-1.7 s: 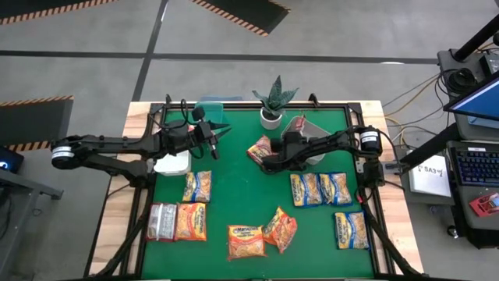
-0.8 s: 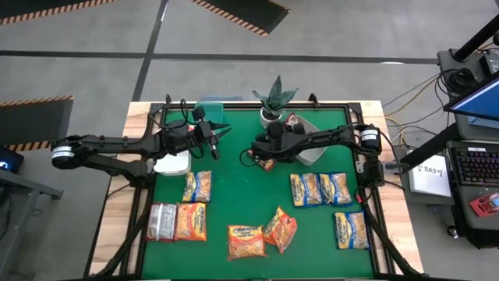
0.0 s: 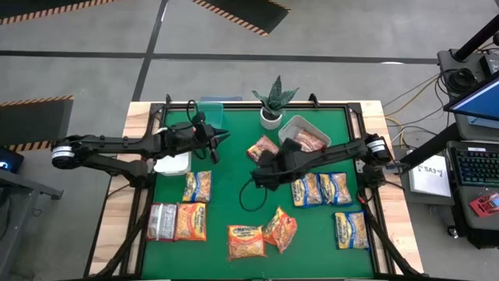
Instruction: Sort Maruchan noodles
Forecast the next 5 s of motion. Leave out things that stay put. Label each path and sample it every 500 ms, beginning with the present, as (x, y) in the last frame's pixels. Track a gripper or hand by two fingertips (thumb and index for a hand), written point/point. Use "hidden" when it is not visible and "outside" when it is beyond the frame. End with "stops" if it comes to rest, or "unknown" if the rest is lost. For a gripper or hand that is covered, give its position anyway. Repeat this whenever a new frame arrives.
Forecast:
blue Maruchan noodle packet: (306, 190) (307, 190) (292, 187) (269, 184) (254, 184) (255, 182) (257, 181) (257, 181) (254, 180) (237, 174) (190, 134)
robot's left gripper: (229, 132)/(229, 134) (233, 153)/(234, 155) (234, 155)/(234, 157) (234, 154)/(234, 156) (238, 164)/(239, 166) (240, 172)/(243, 177) (244, 171)/(249, 179) (249, 175)/(252, 181) (251, 178)/(251, 179) (234, 172)/(234, 173) (189, 133)/(189, 134)
robot's right gripper: (275, 163)/(279, 157) (290, 196)/(291, 192) (319, 192)/(319, 192) (276, 184)/(276, 184) (269, 184)/(269, 184) (267, 180)/(267, 180) (268, 180)/(268, 180) (267, 180)/(267, 180) (268, 177)/(268, 177) (272, 162)/(272, 162) (271, 159)/(271, 159)

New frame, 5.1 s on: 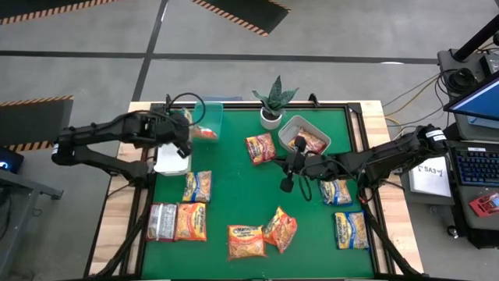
red Maruchan noodle packet: (260, 148) (260, 148) (260, 148) (260, 148) (260, 148) (260, 148) (260, 148) (260, 148) (260, 149) (260, 154) (257, 174)
blue Maruchan noodle packet: (179, 125) (178, 131) (177, 139) (176, 146) (176, 148) (176, 149) (177, 151) (177, 153) stops
robot's left gripper: (183, 128)/(183, 128) (168, 129)/(169, 130) (177, 141)/(178, 141) (183, 147)/(183, 148) (186, 152)/(188, 154) (184, 153)/(190, 159) (184, 153)/(190, 159) (210, 150)/(213, 158) (227, 154)/(228, 163) (226, 156)/(227, 165) (229, 160)/(230, 168)
robot's right gripper: (270, 158)/(270, 158) (266, 148)/(266, 148) (267, 149)/(267, 149) (267, 149)/(267, 149) (267, 149)/(267, 149) (267, 149)/(267, 149) (267, 149)/(267, 149) (266, 147)/(266, 147) (265, 142)/(265, 142) (261, 153)/(261, 153) (256, 173)/(256, 173)

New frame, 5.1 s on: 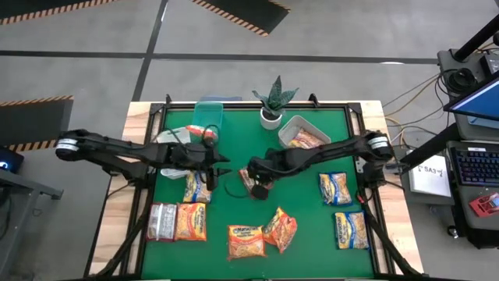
red Maruchan noodle packet: (256, 179) (256, 178) (256, 178) (255, 178) (254, 177) (254, 177) (252, 176) (251, 174) (267, 155) (287, 139) (302, 130)
robot's left gripper: (230, 162)/(232, 170) (243, 171)/(244, 179) (246, 172)/(247, 180) (242, 173)/(243, 181) (241, 174)/(242, 182) (242, 174)/(243, 181) (243, 174)/(244, 181) (241, 172)/(242, 180) (236, 158)/(236, 167) (231, 152)/(231, 162) (231, 153)/(232, 162)
robot's right gripper: (257, 176)/(257, 176) (279, 182)/(279, 182) (276, 181)/(278, 179) (270, 181)/(278, 176) (265, 180)/(273, 175) (254, 183)/(263, 178) (250, 180)/(254, 177) (252, 178)/(253, 177) (265, 166)/(265, 166) (298, 140)/(299, 140) (305, 126)/(305, 126)

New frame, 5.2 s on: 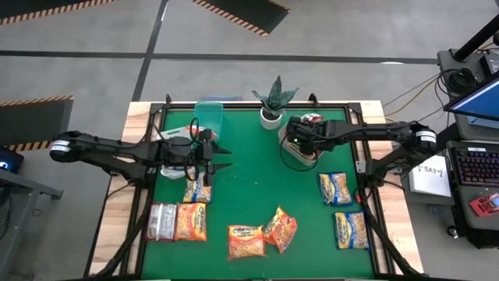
red Maruchan noodle packet: (307, 127) (302, 127) (300, 128) (296, 127) (295, 128) (294, 128) stops
robot's left gripper: (232, 153)/(232, 163) (234, 156)/(235, 165) (236, 157)/(236, 166) (236, 157)/(236, 166) (236, 157)/(236, 166) (236, 157)/(236, 166) (236, 157)/(236, 166) (236, 157)/(236, 166) (236, 160)/(237, 168) (205, 177)/(208, 184) (205, 185)/(206, 189)
robot's right gripper: (305, 125)/(305, 125) (301, 126)/(301, 126) (299, 129)/(299, 129) (294, 125)/(294, 125) (293, 126)/(293, 126) (293, 130)/(290, 129) (293, 130)/(286, 128) (284, 124)/(278, 118) (272, 153)/(273, 147) (269, 191)/(269, 187) (266, 191)/(265, 188)

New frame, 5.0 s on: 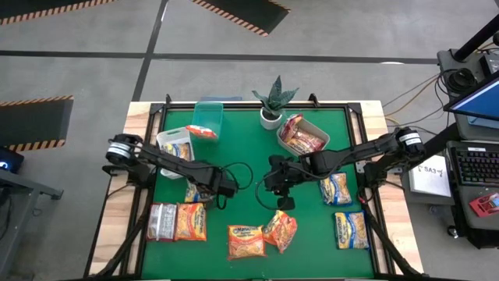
blue Maruchan noodle packet: (200, 187) (207, 187) (218, 189) (225, 190) (226, 190) (226, 190) (227, 190) (227, 189) (227, 190) stops
robot's left gripper: (205, 185)/(206, 189) (224, 183)/(224, 185) (221, 187)/(221, 189) (233, 182)/(233, 184) (218, 199)/(218, 201) (210, 201)/(210, 203) (213, 198)/(213, 200) (215, 200)/(215, 201) (216, 200)/(216, 202) (217, 200)/(217, 202) (220, 193)/(220, 195)
robot's right gripper: (266, 191)/(265, 188) (267, 192)/(267, 190) (257, 192)/(257, 190) (252, 172)/(253, 170) (252, 170)/(255, 166) (251, 171)/(255, 166) (239, 178)/(243, 173) (234, 184)/(241, 176) (229, 194)/(232, 187) (229, 189)/(230, 186) (232, 192)/(232, 192)

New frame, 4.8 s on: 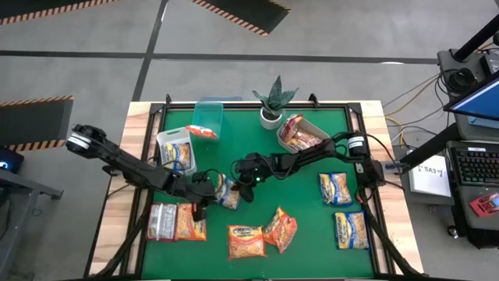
blue Maruchan noodle packet: (228, 191) (228, 196) (229, 194) (228, 194) (228, 194) (226, 194) (215, 175) (197, 156) (178, 137) (177, 134) (182, 136)
human hand: outside outside outside outside outside outside outside outside (434, 37)/(433, 44) (369, 31)/(370, 38) (287, 25)/(292, 30)
robot's left gripper: (217, 201)/(217, 202) (219, 180)/(220, 185) (220, 176)/(223, 191) (225, 181)/(227, 197) (231, 188)/(232, 199) (228, 191)/(228, 192) (217, 175)/(217, 175) (180, 132)/(180, 132) (172, 136)/(172, 136) (176, 137)/(176, 137) (180, 140)/(181, 140)
robot's right gripper: (231, 189)/(231, 189) (233, 193)/(232, 193) (234, 192)/(234, 191) (233, 192)/(233, 192) (233, 192)/(233, 192) (234, 192)/(234, 185) (241, 174)/(242, 164) (248, 153)/(250, 144) (249, 148)/(252, 139) stops

